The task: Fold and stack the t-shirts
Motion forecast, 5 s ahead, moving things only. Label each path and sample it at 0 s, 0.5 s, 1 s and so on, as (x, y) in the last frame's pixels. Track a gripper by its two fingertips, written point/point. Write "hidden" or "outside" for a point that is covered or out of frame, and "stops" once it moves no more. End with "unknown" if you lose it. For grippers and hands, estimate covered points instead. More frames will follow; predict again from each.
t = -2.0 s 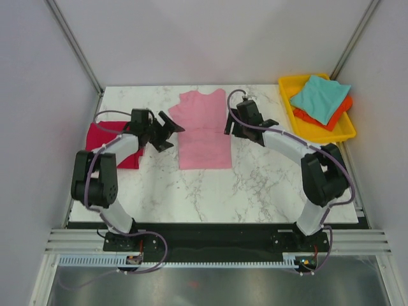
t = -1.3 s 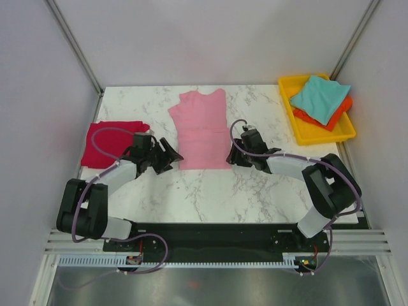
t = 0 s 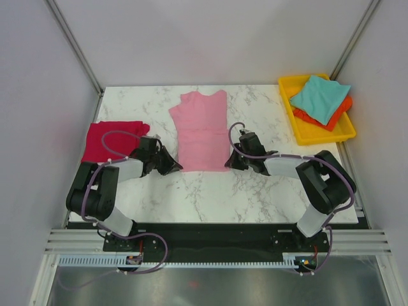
pink t-shirt: (202, 130) (202, 135) (203, 138) (203, 139) (203, 138) (203, 136) stops
robot's left gripper: (181, 167)/(181, 167) (180, 180)/(180, 180) (179, 171)/(179, 171) (180, 148)/(180, 148) (181, 127)/(181, 127) (173, 118)/(184, 105) (173, 127)/(183, 117) (175, 123)/(182, 115) (178, 124)/(180, 122) (179, 119)/(179, 119) (182, 116)/(182, 116)
robot's right gripper: (226, 165)/(226, 165) (229, 174)/(229, 174) (232, 161)/(232, 161) (228, 142)/(228, 142) (226, 120)/(226, 120) (222, 108)/(235, 112) (220, 111)/(230, 112) (218, 113)/(224, 113) (219, 113)/(219, 113) (221, 116)/(221, 116) (229, 109)/(229, 109)

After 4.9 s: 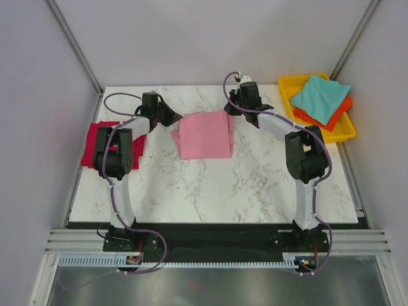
pink t-shirt: (205, 135) (208, 134) (213, 132) (214, 130) (214, 129) (213, 129) (210, 135) (207, 144) (204, 152) (201, 154) (200, 154)
robot's left gripper: (181, 117)/(181, 117) (189, 111)/(189, 111) (192, 107)/(192, 107) (201, 97)/(205, 93) (192, 107)/(203, 97) (191, 111)/(201, 102) (183, 132)/(194, 122) (178, 158)/(190, 150) (172, 146)/(186, 136) (181, 137)/(194, 128) (181, 136)/(191, 129)
robot's right gripper: (226, 109)/(226, 109) (236, 110)/(236, 110) (241, 107)/(241, 107) (247, 110)/(251, 111) (242, 114)/(254, 117) (239, 121)/(245, 123) (232, 130)/(233, 130) (227, 148)/(232, 150) (229, 143)/(236, 145) (231, 139)/(232, 140) (227, 139)/(228, 139)

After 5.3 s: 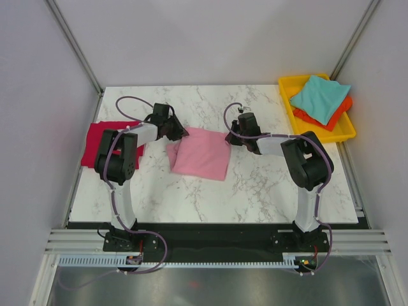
pink t-shirt: (200, 154) (200, 154) (200, 154) (200, 154) (200, 159) (182, 157) (154, 155) (122, 154) (104, 153) (104, 145) (109, 143)
robot's left gripper: (186, 136)/(188, 134) (177, 141)/(188, 134) (179, 138)/(189, 131) (187, 136)/(187, 136) (182, 137)/(182, 137) (171, 138)/(171, 138) (137, 134)/(137, 134) (93, 129)/(93, 129) (76, 133)/(76, 133) (77, 126)/(77, 126) (88, 121)/(88, 121)
robot's right gripper: (227, 139)/(228, 139) (228, 139)/(229, 139) (228, 139)/(229, 139) (226, 139)/(228, 139) (226, 140)/(227, 140) (216, 139)/(218, 139) (170, 146)/(171, 145) (137, 144)/(139, 143) (127, 147)/(128, 146) (127, 126)/(129, 125) (134, 120)/(135, 120)

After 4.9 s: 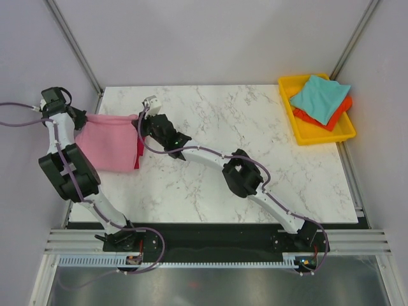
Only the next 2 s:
robot's left gripper: (85, 122)/(85, 122) (85, 125)/(91, 108) (108, 104)/(120, 88) (176, 136)/(190, 127) (191, 153)/(205, 148)
robot's right gripper: (134, 121)/(135, 121) (140, 110)/(156, 106) (154, 116)/(172, 111) (224, 125)/(245, 124) (237, 149)/(257, 150)

